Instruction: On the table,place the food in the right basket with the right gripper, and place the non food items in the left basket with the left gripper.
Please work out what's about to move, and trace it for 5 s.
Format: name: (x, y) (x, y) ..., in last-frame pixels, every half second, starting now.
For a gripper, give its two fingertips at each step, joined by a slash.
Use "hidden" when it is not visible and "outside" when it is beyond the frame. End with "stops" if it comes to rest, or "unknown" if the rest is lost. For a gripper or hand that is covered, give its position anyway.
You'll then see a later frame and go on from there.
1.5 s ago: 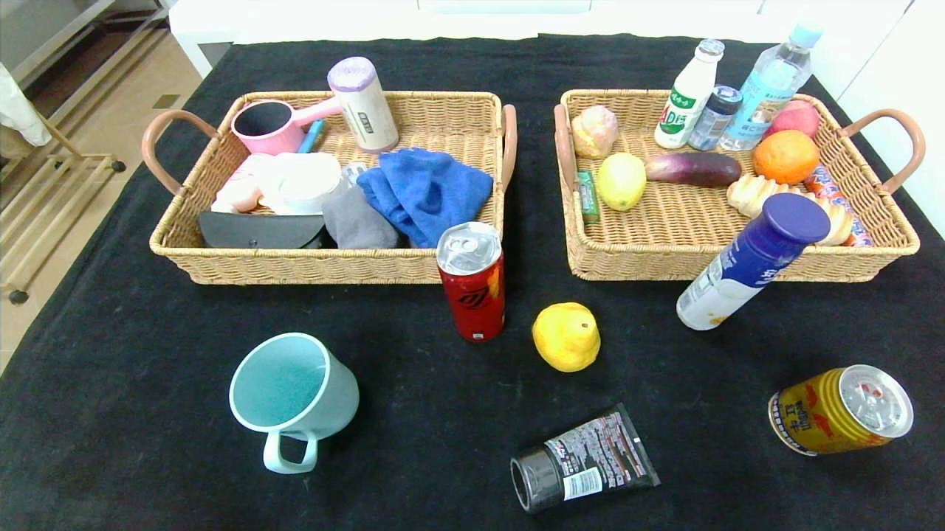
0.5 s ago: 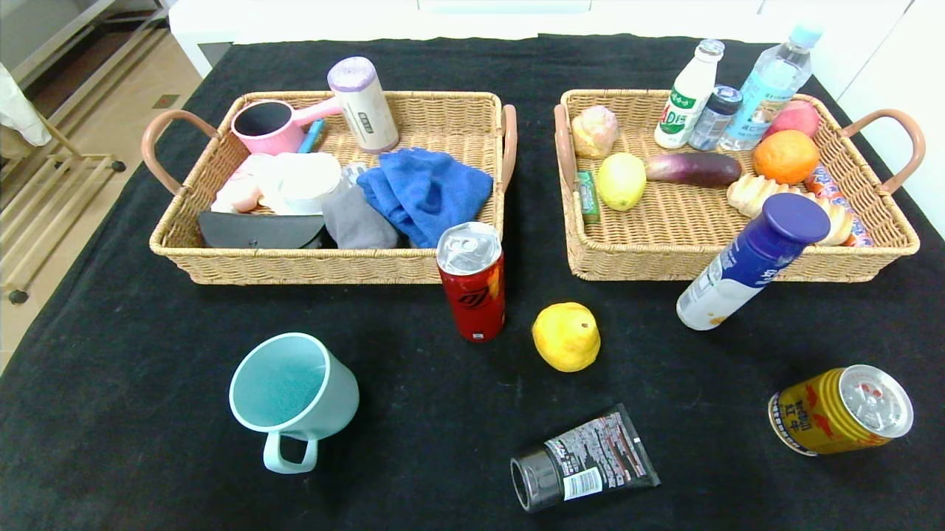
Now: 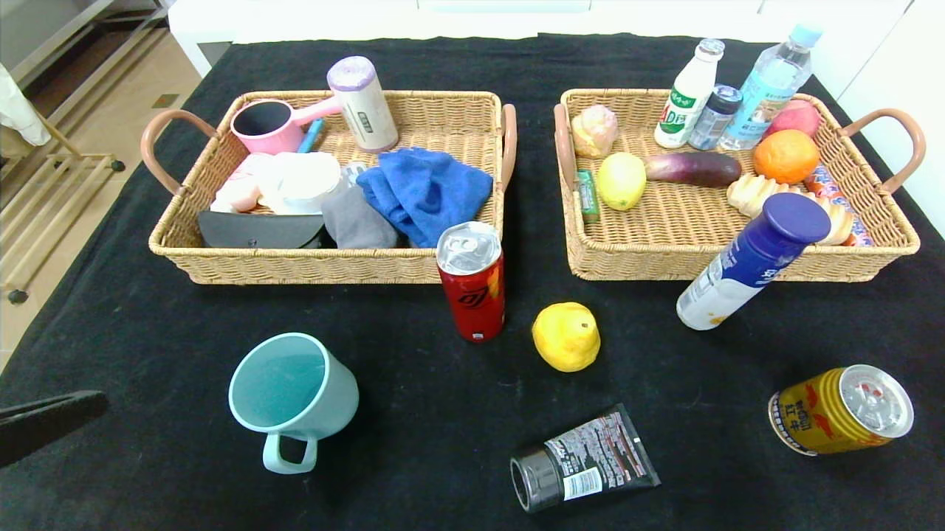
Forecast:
left gripper: (106, 400)/(148, 530) (167, 379)/(214, 498) (227, 358)/(279, 466) (266, 343)/(321, 444) (261, 342)/(316, 444) (255, 341)/(311, 444) (248, 339)/(303, 444) (241, 336)/(296, 444) (236, 334)/(290, 444) (234, 333)/(286, 444) (231, 333)/(282, 444)
right gripper: outside outside outside (878, 417)/(924, 353) (889, 412)/(934, 351) (891, 409)/(930, 350) (847, 410)/(886, 357) (803, 411)/(842, 363) (780, 411)/(818, 364) (779, 412)/(813, 368) (784, 414)/(809, 378)

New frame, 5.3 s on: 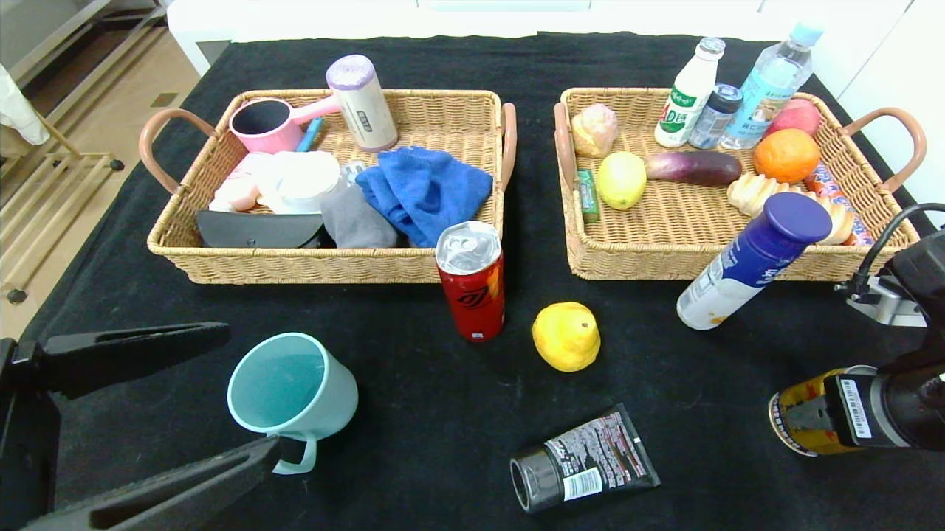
gold drink can: (839, 410) (868, 389) (881, 295) (880, 198) (833, 162) (792, 138) (784, 136) (758, 173) (660, 209) (651, 214) (653, 214)
left gripper: (230, 332)/(281, 444) (227, 331)/(277, 444) (224, 330)/(274, 444) (223, 329)/(272, 444) (223, 329)/(272, 444) (223, 329)/(271, 444) (219, 328)/(266, 444) (216, 325)/(262, 443) (217, 324)/(263, 442) (220, 327)/(267, 444) (222, 330)/(270, 445)
right gripper: (784, 414)/(809, 378) (815, 396)/(839, 359) (827, 299)/(850, 270) (825, 199)/(849, 178) (785, 163)/(810, 145) (751, 140)/(776, 124) (745, 136)/(770, 120) (737, 141)/(772, 114) (737, 142)/(776, 116) (748, 152)/(788, 127) (785, 164)/(825, 141)

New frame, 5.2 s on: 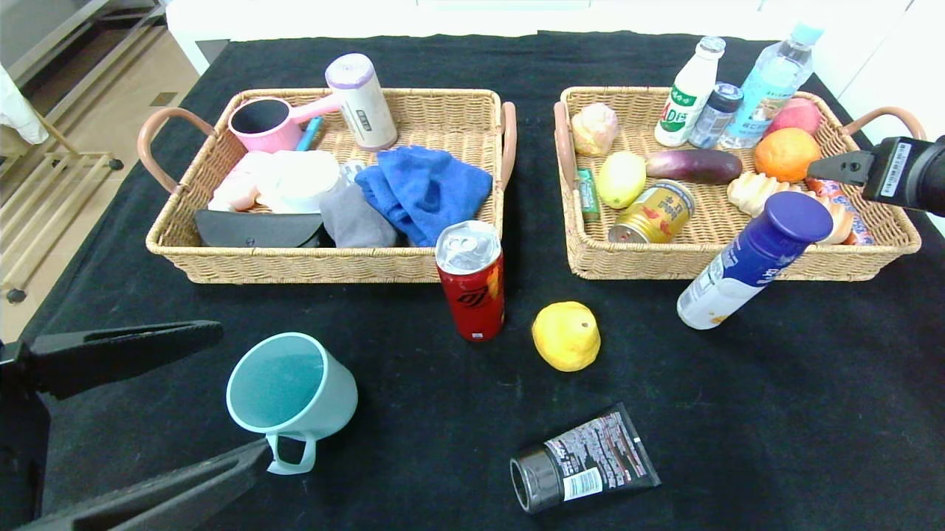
left gripper: (223, 330)/(272, 445) (223, 330)/(272, 447) (219, 328)/(267, 448) (215, 326)/(261, 448) (212, 324)/(255, 447) (209, 323)/(251, 447) (207, 322)/(248, 447) (197, 317)/(236, 446) (193, 316)/(230, 444) stops
right gripper: (808, 168)/(848, 148) (841, 225)/(886, 204) (835, 305)/(895, 282) (827, 386)/(902, 362) (790, 379)/(870, 355) (737, 330)/(819, 312) (709, 276)/(789, 264) (698, 259)/(771, 239) (695, 255)/(765, 233) (715, 255)/(759, 236) (716, 255)/(759, 236)

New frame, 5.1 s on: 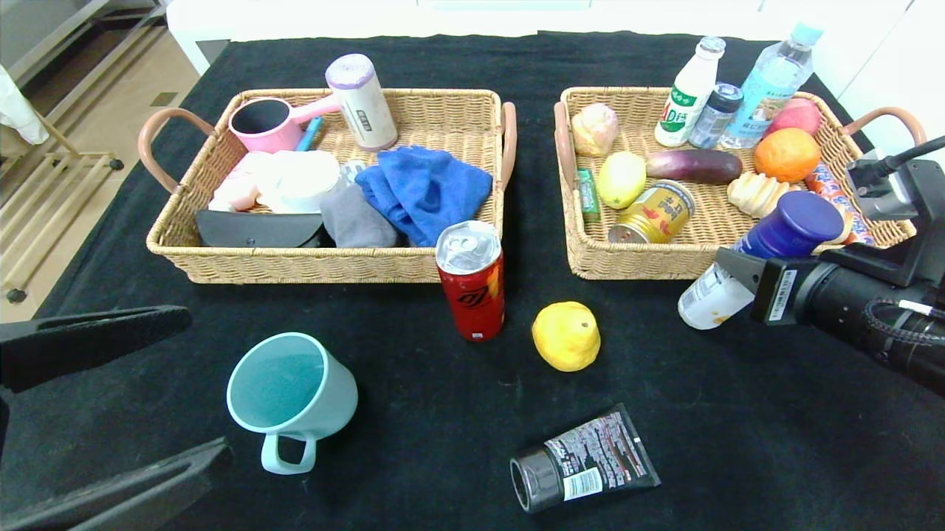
blue and white bottle: (759, 258) (794, 265) (857, 200) (854, 120) (825, 120) (796, 129) (787, 139) (760, 157) stops
right gripper: (716, 255)/(759, 236) (744, 262)/(788, 244) (814, 190)/(855, 176) (814, 110)/(849, 101) (781, 114)/(816, 104) (756, 123)/(791, 111) (749, 133)/(784, 119) (736, 135)/(783, 117) (729, 137)/(785, 118) (741, 161)/(805, 141) (771, 217)/(840, 199)

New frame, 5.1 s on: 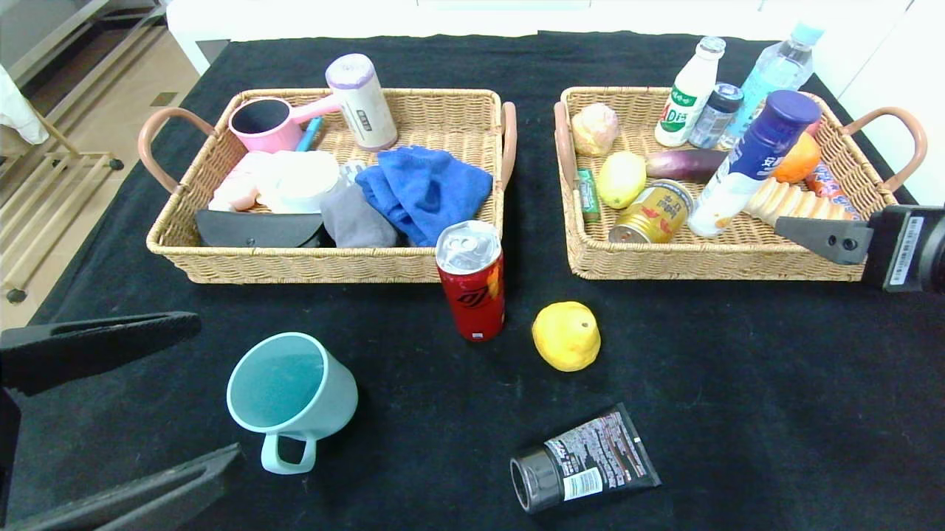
right gripper: (775, 226)/(845, 208) (725, 284)/(807, 267) (643, 301)/(725, 281) (579, 310)/(653, 283) (544, 324)/(613, 291) (520, 334)/(589, 298) (517, 340)/(588, 303) (516, 345)/(588, 309) (515, 350)/(588, 314) (532, 353)/(586, 320) (532, 353)/(586, 320)

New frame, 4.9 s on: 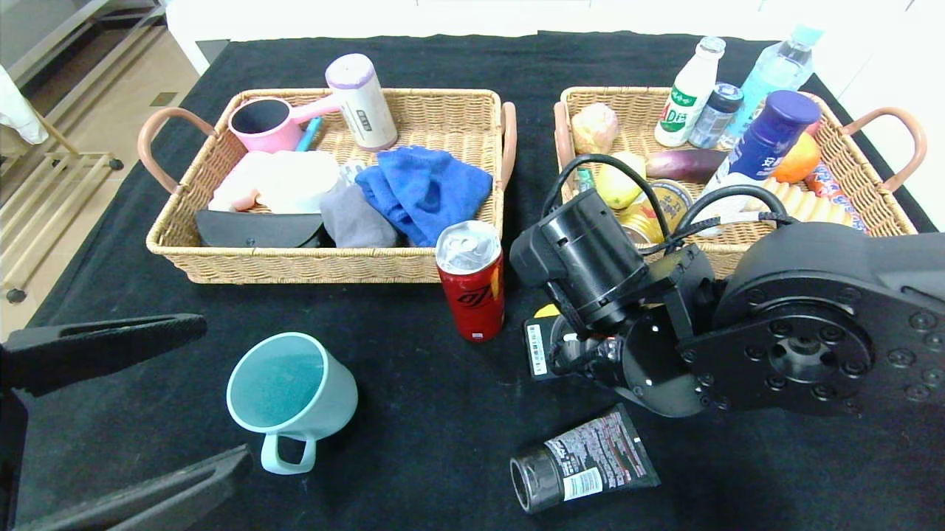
yellow lemon-like fruit: (564, 336) (564, 338) (577, 312) (591, 282) (616, 220) (630, 174) (638, 166) (650, 158) (640, 166) (632, 172) (613, 182)
right gripper: (532, 353)/(586, 320) (532, 354)/(586, 321) (538, 326)/(597, 296) (547, 293)/(610, 266) (583, 221)/(641, 199) (605, 168)/(658, 150) (610, 163)/(663, 147) (619, 157)/(677, 140) (618, 154)/(688, 137) (610, 157)/(686, 138) (607, 171)/(683, 152)

